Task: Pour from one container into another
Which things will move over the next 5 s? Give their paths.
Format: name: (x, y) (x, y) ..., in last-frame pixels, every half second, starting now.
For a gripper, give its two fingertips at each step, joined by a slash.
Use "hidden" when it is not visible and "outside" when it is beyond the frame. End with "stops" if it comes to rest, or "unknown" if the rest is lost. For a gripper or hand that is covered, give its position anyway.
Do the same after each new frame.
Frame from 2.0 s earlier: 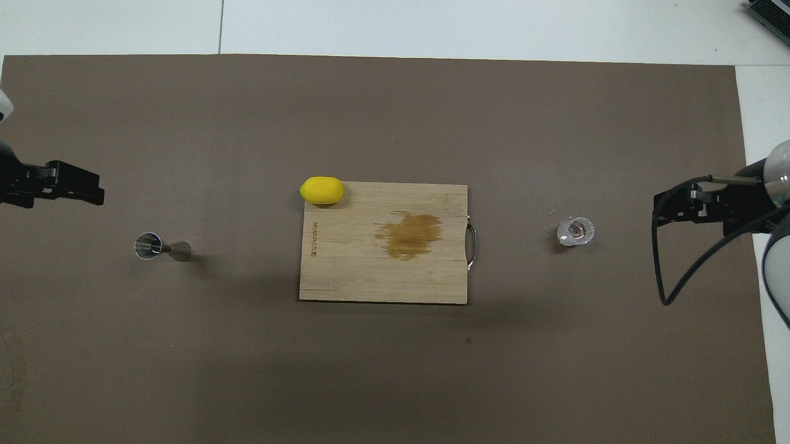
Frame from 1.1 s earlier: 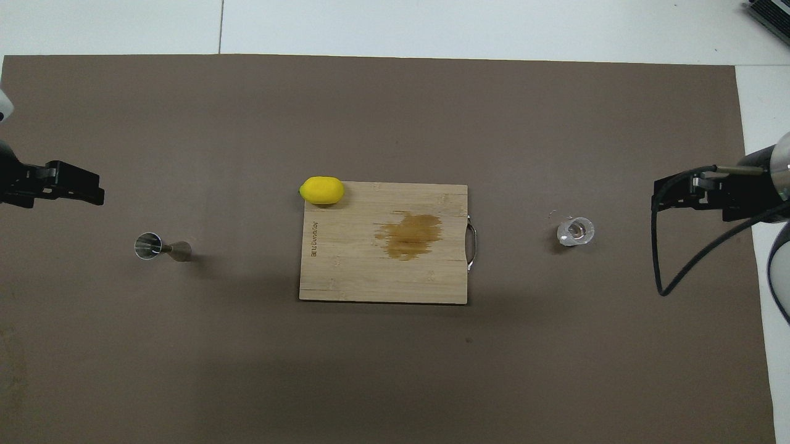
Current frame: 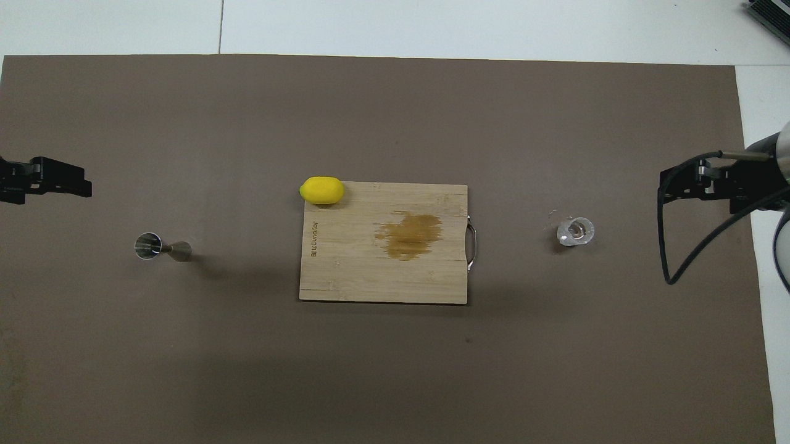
robot's left gripper: (83, 188)/(20, 195) (71, 190)/(18, 193) (63, 201)/(24, 187) (91, 210)/(67, 184) (116, 227)/(105, 192) (138, 239)/(135, 202) (147, 253)/(150, 212) (138, 260)/(143, 214) (152, 269)/(156, 223) (149, 277)/(153, 231) (148, 273)/(151, 227)

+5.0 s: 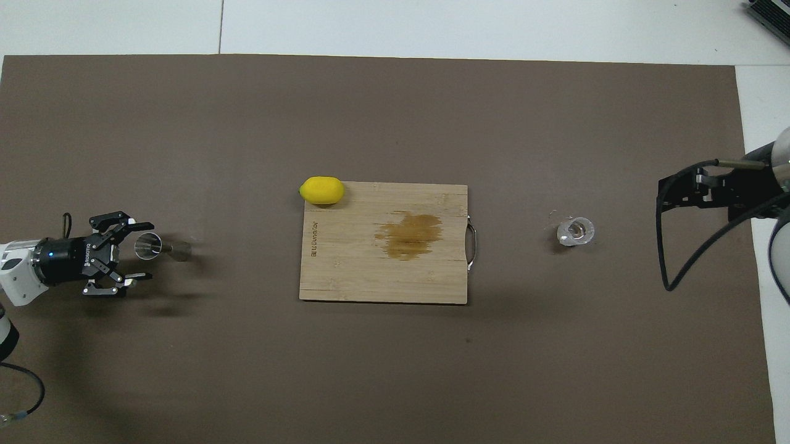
steel jigger: (160, 248) (160, 248) (160, 248) (160, 248) (160, 249) (160, 249) (160, 249) (167, 249) (182, 244) (205, 239) (239, 241)
robot's left gripper: (148, 273)/(150, 227) (153, 270)/(155, 226) (152, 270)/(154, 228) (153, 267)/(155, 230) (155, 260)/(156, 235) (155, 260)/(156, 235) (156, 260)/(156, 235) (161, 260)/(162, 235) (176, 254)/(179, 229) (198, 247)/(202, 222) (234, 251)/(238, 225)

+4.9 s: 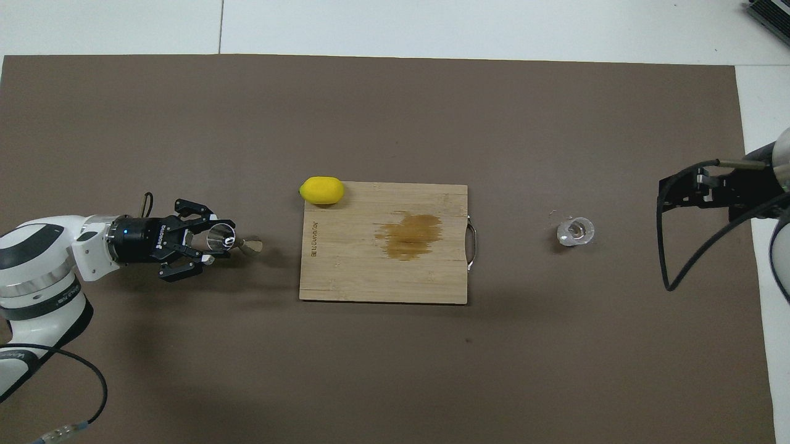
steel jigger: (232, 241) (274, 245) (328, 241) (360, 235) (393, 241) (402, 244) (408, 246) stops
robot's left gripper: (227, 250)/(231, 224) (272, 254)/(274, 228) (333, 248)/(331, 223) (369, 242)/(364, 217) (406, 249)/(399, 224) (417, 251)/(408, 226) (421, 254)/(412, 230) (422, 258)/(411, 228) (416, 265)/(399, 222) (397, 260)/(380, 217) (364, 273)/(352, 228)
robot's right gripper: (730, 213)/(662, 204) (730, 213)/(662, 204) (731, 213)/(663, 204) (730, 212)/(662, 202) (723, 213)/(659, 189) (691, 230)/(649, 185) (656, 241)/(634, 194) (618, 248)/(605, 202) (602, 256)/(591, 214) (590, 254)/(581, 212) (576, 254)/(570, 213)

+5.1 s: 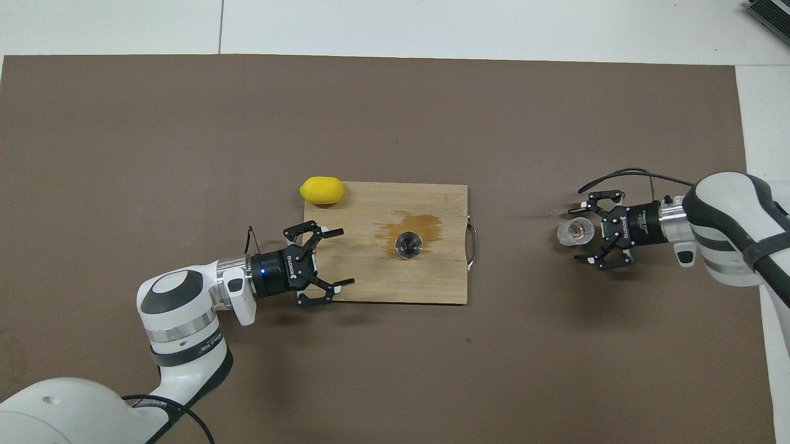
small clear glass: (575, 232) (575, 232) (570, 225) (536, 210) (483, 203) (445, 209) (437, 217) (430, 224) (428, 226) hidden hidden
robot's left gripper: (352, 275)/(342, 230) (285, 282)/(281, 235) (212, 282)/(218, 236) (155, 269)/(166, 222) (102, 258)/(118, 208) (85, 244)/(103, 189) (69, 235)/(81, 173) (70, 239)/(70, 174) (68, 240)/(55, 181) (64, 234)/(32, 189) (75, 217)/(21, 207)
robot's right gripper: (575, 254)/(570, 213) (565, 249)/(561, 215) (562, 235)/(560, 212) (524, 224)/(521, 200) (475, 219)/(473, 194) (442, 223)/(440, 197) (438, 230)/(433, 204) (436, 236)/(429, 211) (436, 243)/(427, 218) stops

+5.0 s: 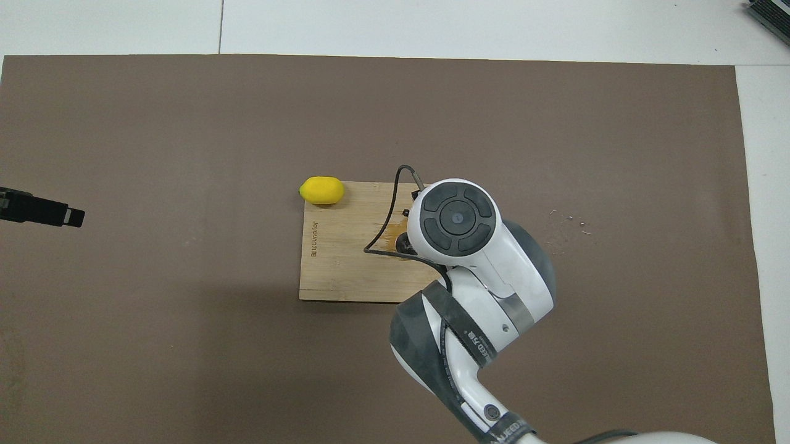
small clear glass: hidden hidden (443, 237) (492, 222) (552, 226) (573, 235) stops
robot's left gripper: (75, 217)/(21, 207) (76, 216)/(20, 209) (61, 221)/(2, 214) (45, 225)/outside (42, 216)/outside (62, 206)/outside (61, 207)/outside (78, 201)/(3, 192) (69, 200)/outside stops
robot's right gripper: (436, 246)/(427, 221) (430, 258)/(420, 234) (445, 250)/(436, 226) (486, 238)/(480, 214) (547, 241)/(544, 218) (561, 247)/(559, 225) (577, 253)/(575, 211) (608, 255)/(598, 213) (615, 244)/(585, 211) (597, 232)/(552, 216) (625, 212)/(570, 200)

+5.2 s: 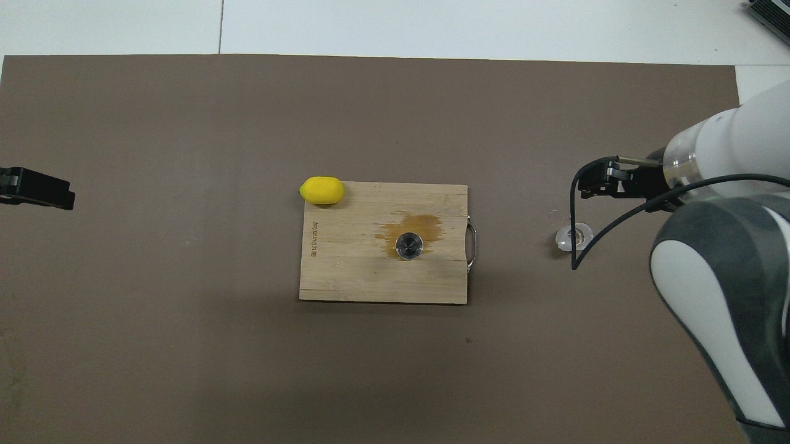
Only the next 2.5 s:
robot's right gripper: (648, 203)/(588, 190) (684, 212)/(619, 204) (684, 221)/(618, 215) stops

